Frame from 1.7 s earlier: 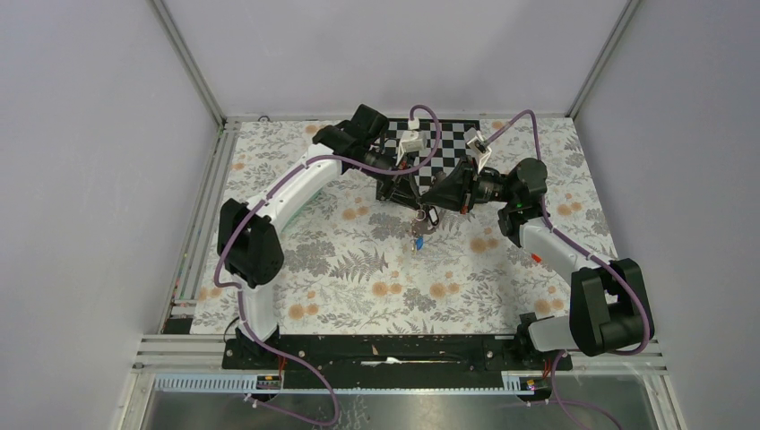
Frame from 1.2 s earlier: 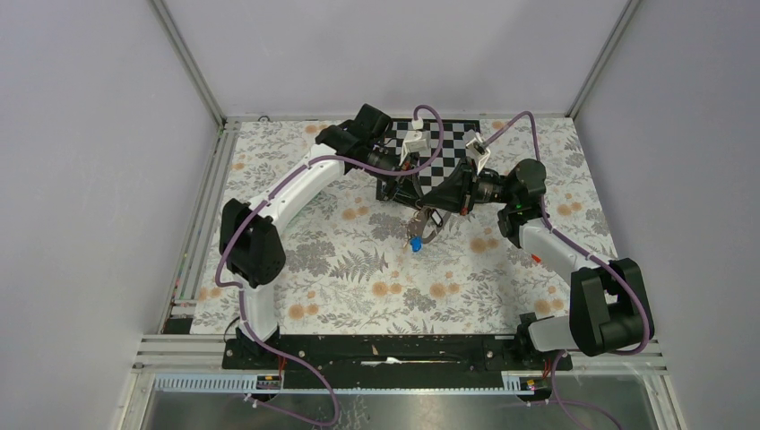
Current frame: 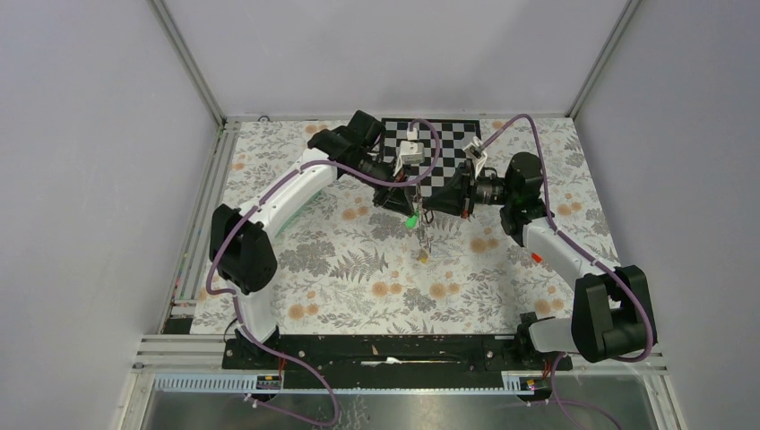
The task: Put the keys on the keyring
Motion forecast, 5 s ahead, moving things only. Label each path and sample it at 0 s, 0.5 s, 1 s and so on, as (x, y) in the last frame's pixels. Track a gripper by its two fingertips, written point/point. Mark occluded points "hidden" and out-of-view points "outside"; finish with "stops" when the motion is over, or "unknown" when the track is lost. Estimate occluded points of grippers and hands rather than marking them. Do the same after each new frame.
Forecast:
robot's left gripper: (414, 213)/(414, 214) (417, 212)/(416, 219) (421, 200)/(420, 210) (423, 205)/(422, 210) (423, 210)/(422, 210) (418, 216)/(418, 216) (420, 212)/(420, 212) (421, 214)/(421, 214) (421, 215)/(421, 216) (406, 210)/(406, 223) (414, 209)/(412, 223)

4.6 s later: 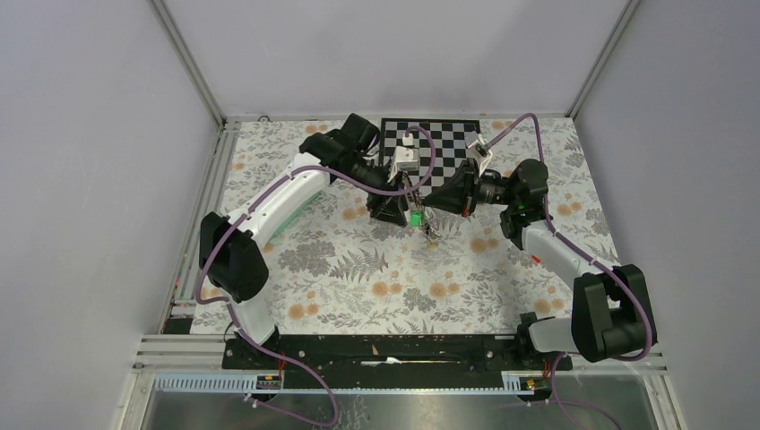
large metal keyring: (423, 213) (422, 217) (424, 216) (422, 227) (419, 238) (412, 259) (398, 265) (391, 267) stops
key with green tag: (416, 220) (416, 217) (418, 221) (415, 235) (411, 250) (397, 270) (376, 280) (362, 286) stops
key with blue tag: (432, 235) (429, 241) (433, 239) (432, 251) (431, 263) (427, 281) (412, 292) (403, 291) stops
robot's left gripper: (407, 210)/(407, 224) (414, 210)/(413, 224) (418, 214)/(417, 217) (415, 221)/(415, 222) (411, 243)/(412, 243) (398, 265)/(398, 265) (377, 275)/(378, 276) (364, 281)/(364, 281) (357, 282)/(359, 284) (352, 272)/(358, 281) (336, 213)/(354, 234)
robot's right gripper: (423, 200)/(423, 200) (423, 200)/(423, 200) (423, 200)/(423, 200) (427, 207)/(427, 207) (426, 233)/(426, 233) (416, 250)/(417, 247) (415, 252)/(419, 243) (417, 253)/(420, 244) (418, 252)/(421, 242) (425, 238)/(431, 225) (445, 208)/(464, 188)

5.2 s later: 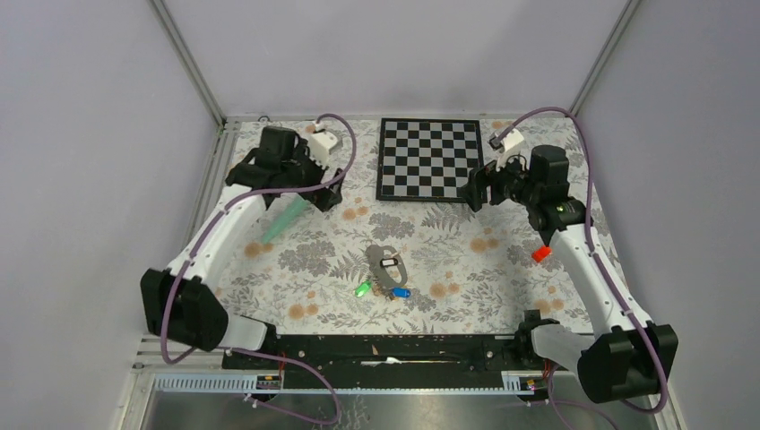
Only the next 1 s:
robot's left gripper: (317, 179)/(341, 200) (277, 171)/(311, 184) (272, 168)/(307, 177)
robot's right gripper: (459, 190)/(485, 173) (472, 182)/(504, 167) (473, 196)/(504, 182)

